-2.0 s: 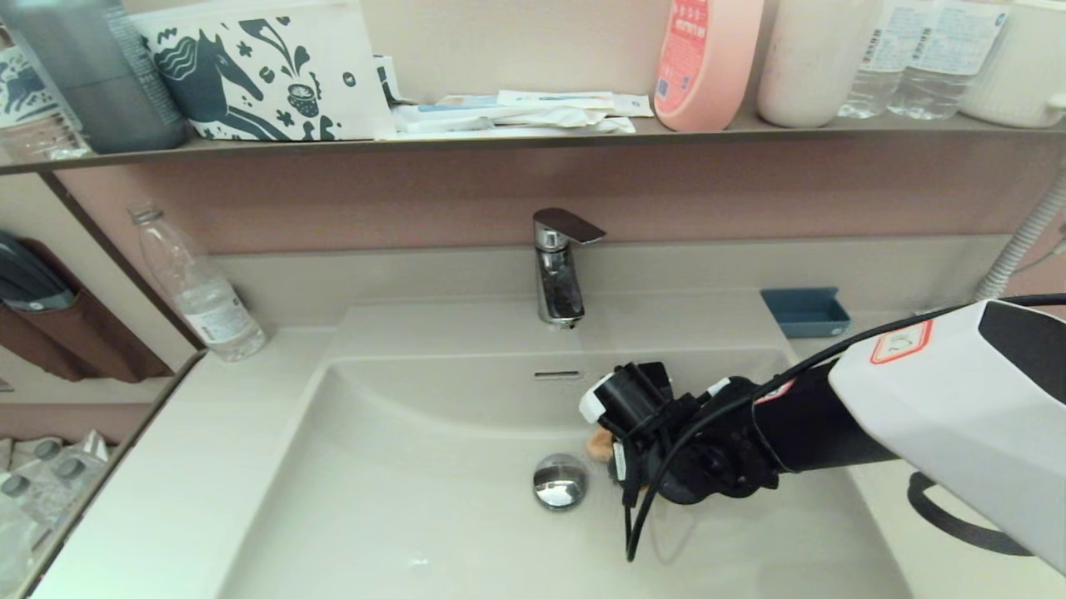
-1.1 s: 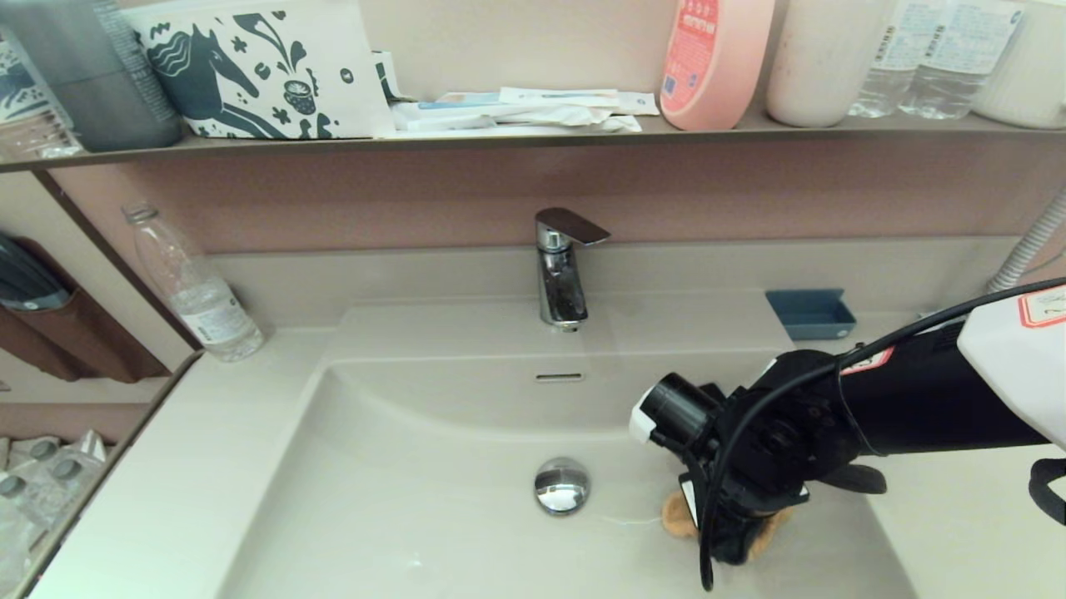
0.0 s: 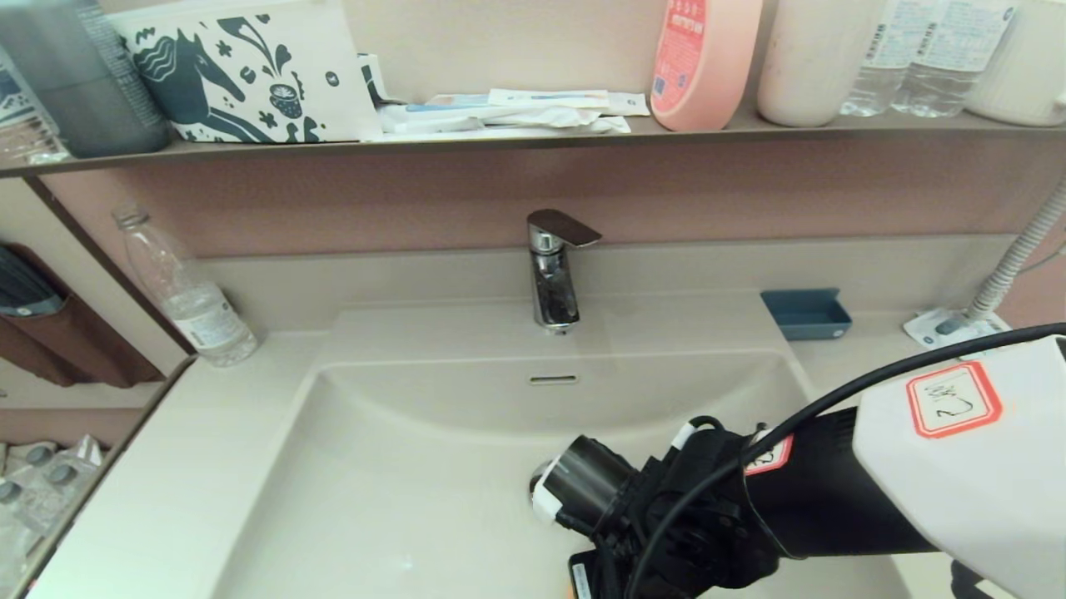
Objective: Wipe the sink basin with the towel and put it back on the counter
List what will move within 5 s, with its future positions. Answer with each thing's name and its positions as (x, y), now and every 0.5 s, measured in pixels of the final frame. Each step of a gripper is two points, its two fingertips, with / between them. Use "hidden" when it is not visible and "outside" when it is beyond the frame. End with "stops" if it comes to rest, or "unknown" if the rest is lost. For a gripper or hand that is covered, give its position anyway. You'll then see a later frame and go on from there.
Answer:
orange towel: hidden (511, 594) (512, 550) (513, 496) hidden (643, 476) (735, 532) (802, 584) (807, 555) (793, 491) (778, 442)
robot's right gripper: outside (541, 574)/(543, 574) (502, 508)/(504, 507) (541, 471)/(542, 471) (597, 471)/(598, 471) (656, 476)/(657, 476) (750, 500)/(752, 499) (819, 539)/(821, 537) (848, 533)/(850, 532) (812, 455)/(814, 455) (767, 398)/(768, 398)

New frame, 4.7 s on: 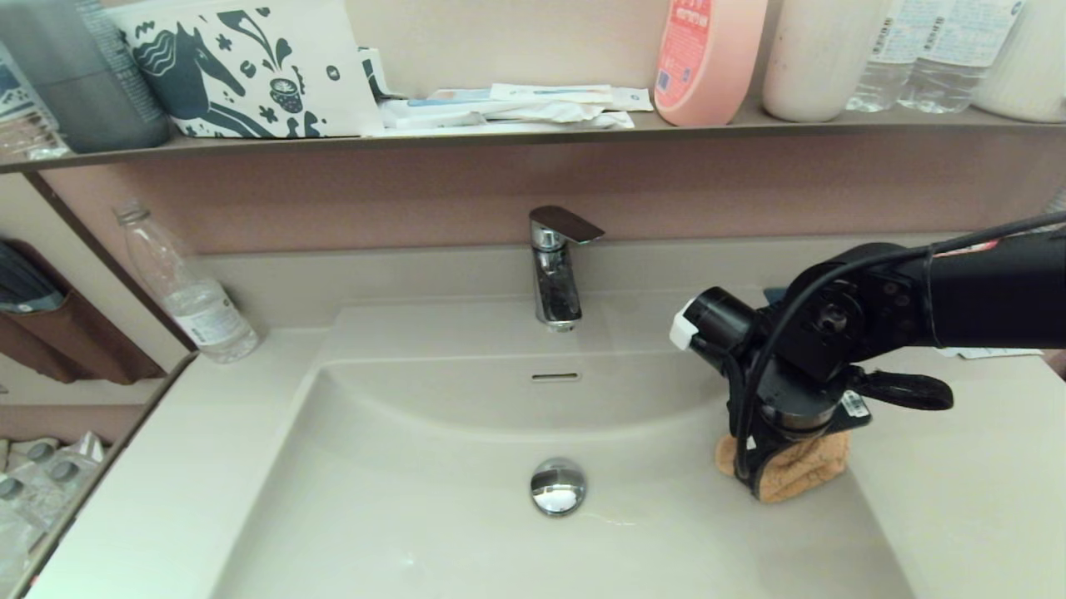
orange towel: (786, 461) (771, 426) (753, 391) (715, 357) (681, 329) (667, 339) (654, 342) (671, 338) (746, 335) (772, 339) (740, 335)
robot's right gripper: (788, 426)/(790, 425) (759, 374)/(761, 374) (752, 353)/(754, 353) (712, 281)/(714, 281) (666, 283)/(668, 283) (642, 336)/(644, 336) (616, 344)/(618, 344) (644, 331)/(646, 331) (739, 336)/(741, 336) (748, 322)/(750, 322) (712, 303)/(713, 303)

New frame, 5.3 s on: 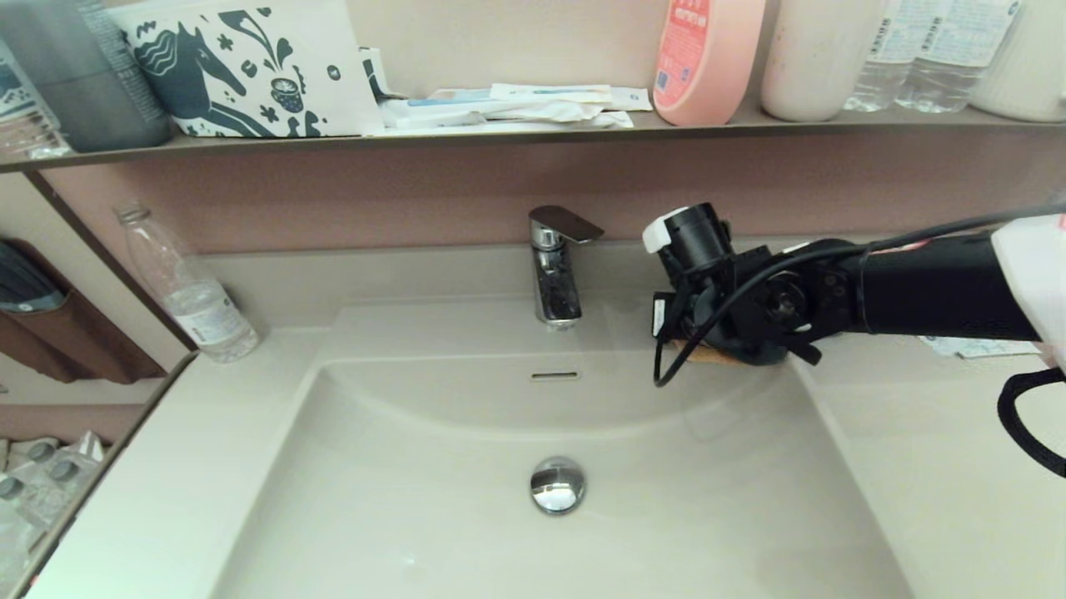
orange towel: (711, 334) (671, 338) (630, 341) (689, 332) (734, 329) (729, 329) (657, 342) (633, 358) (687, 355) (741, 353) (788, 351)
robot's right gripper: (686, 319)/(688, 320) (615, 337)/(617, 337) (594, 331)/(596, 331) (668, 315)/(669, 315) (720, 308)/(721, 308) (698, 302)/(700, 302) (617, 328)/(619, 328) (609, 331)/(611, 331) (691, 336)/(692, 336) (760, 324)/(762, 324) (839, 341)/(841, 341)

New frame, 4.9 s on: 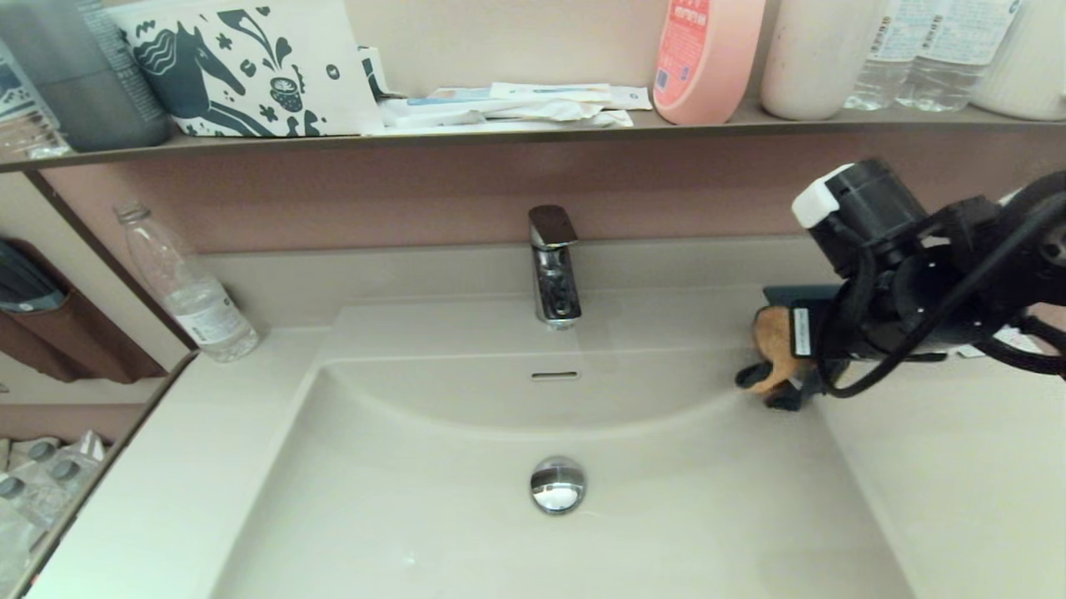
orange towel: (788, 351) hidden hidden hidden hidden hidden (1054, 522) stops
robot's right gripper: (822, 338)/(824, 338) (1008, 339)/(1011, 339) outside outside outside outside outside (1049, 419)/(1051, 420) outside outside outside

